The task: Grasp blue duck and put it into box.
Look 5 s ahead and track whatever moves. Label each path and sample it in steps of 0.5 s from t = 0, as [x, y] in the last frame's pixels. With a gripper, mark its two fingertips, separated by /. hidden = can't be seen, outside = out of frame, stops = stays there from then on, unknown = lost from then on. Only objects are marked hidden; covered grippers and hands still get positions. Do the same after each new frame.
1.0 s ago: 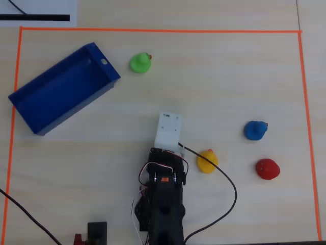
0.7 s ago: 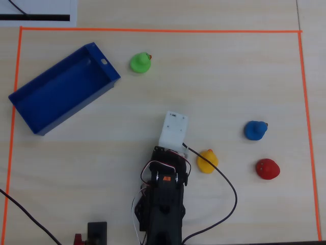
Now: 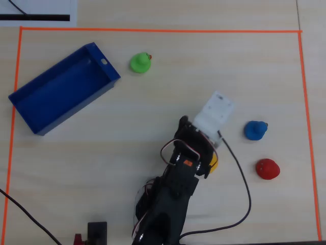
blue rubber duck: [255, 130] [255, 130] [255, 130] [256, 130] [257, 131] [257, 131] hidden hidden hidden [68, 94] [70, 98]
black robot gripper: [185, 117]/[204, 133] [311, 112]/[313, 155] [272, 116]/[275, 148] [268, 118]/[271, 145] [263, 121]/[267, 142] [249, 117]/[253, 133] [193, 87]/[202, 98] [128, 73]/[141, 81] [68, 78]/[84, 85] [85, 79]/[113, 86] [152, 119]/[168, 130]

